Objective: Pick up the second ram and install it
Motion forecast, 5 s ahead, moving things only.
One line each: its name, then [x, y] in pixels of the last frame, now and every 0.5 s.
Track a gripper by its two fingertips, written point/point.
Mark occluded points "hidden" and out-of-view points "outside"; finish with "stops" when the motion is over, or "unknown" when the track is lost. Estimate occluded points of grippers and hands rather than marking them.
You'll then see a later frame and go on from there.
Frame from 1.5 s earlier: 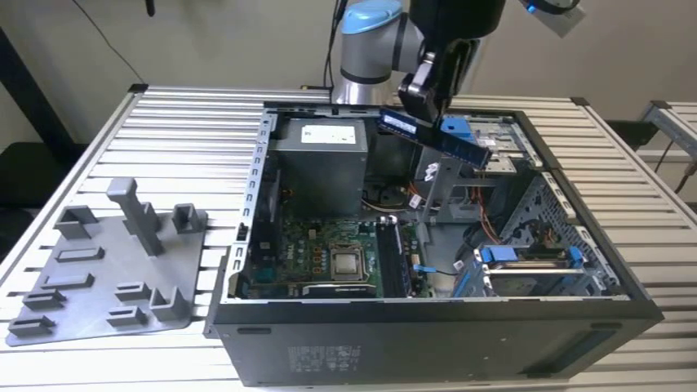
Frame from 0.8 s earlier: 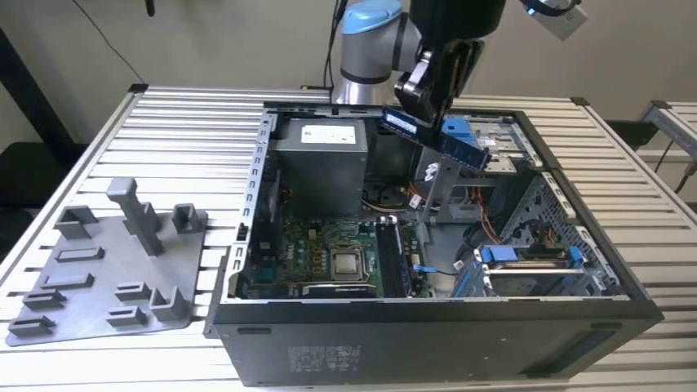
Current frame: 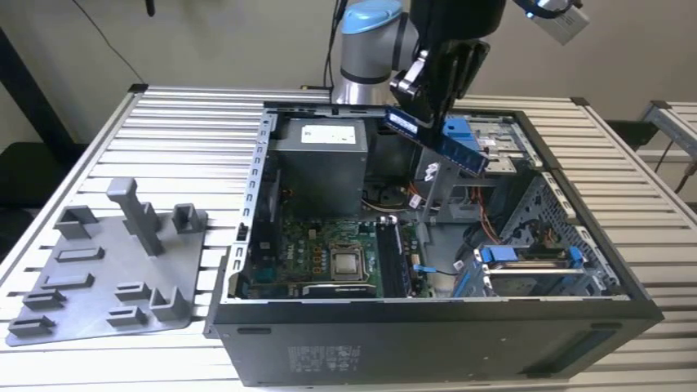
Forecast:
blue RAM stick: [435, 142] [433, 144] [432, 146] [430, 148] [430, 150] [430, 153] [429, 156] [429, 159] [428, 162] stops
gripper: [429, 136]/[426, 138] [427, 138]/[424, 140] [425, 141]/[422, 142] [425, 142]/[422, 144] [426, 144]/[422, 145] [426, 145]/[422, 147] [426, 147]/[422, 148] [425, 149]/[422, 150] [425, 151]/[421, 152] stops

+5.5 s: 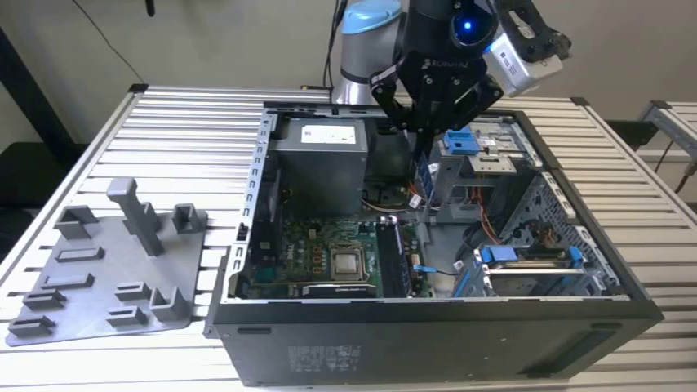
blue RAM stick: [424, 168] [422, 170] [420, 173] [419, 177] [418, 180] [418, 184] [417, 189] [417, 195] [416, 202] [414, 208] [412, 213]
gripper: [420, 155]/[416, 155] [418, 157]/[414, 156] [416, 159]/[412, 159] [416, 162]/[412, 162] [415, 164]/[411, 164] [416, 168]/[412, 168] [415, 173]/[412, 173] [415, 178]/[411, 178] [414, 184]/[410, 184] [412, 189]/[408, 189] [410, 194]/[406, 194]

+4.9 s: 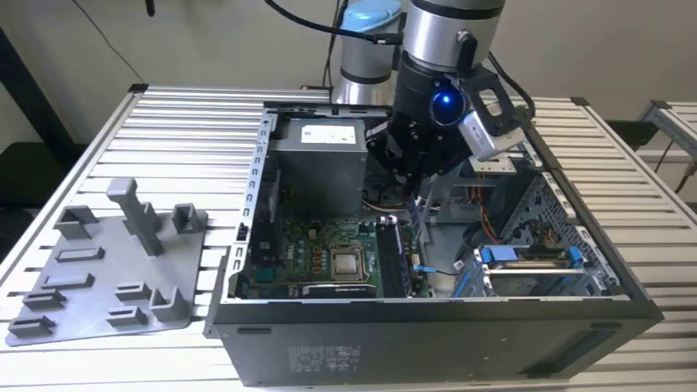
blue RAM stick: [413, 212] [410, 218] [407, 223] [404, 228] [402, 232] [401, 236] [400, 239] [400, 242] [400, 244] stops
gripper: [410, 193]/[407, 193] [408, 198]/[404, 198] [405, 204]/[402, 204] [403, 209]/[399, 209] [401, 214]/[398, 214] [400, 218]/[396, 218] [399, 222]/[395, 222] [398, 225]/[395, 225] [398, 226]/[394, 226] [397, 230]/[393, 230] [395, 234]/[392, 234]

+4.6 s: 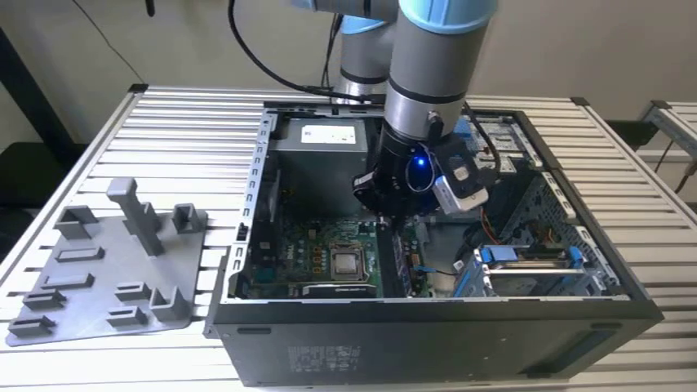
blue RAM stick: [400, 246] [399, 249] [397, 252] [396, 255] stops
gripper: [396, 231]/[393, 231] [395, 235]/[392, 235] [393, 239]/[390, 239] [391, 243]/[388, 243] [390, 246]/[387, 246] stops

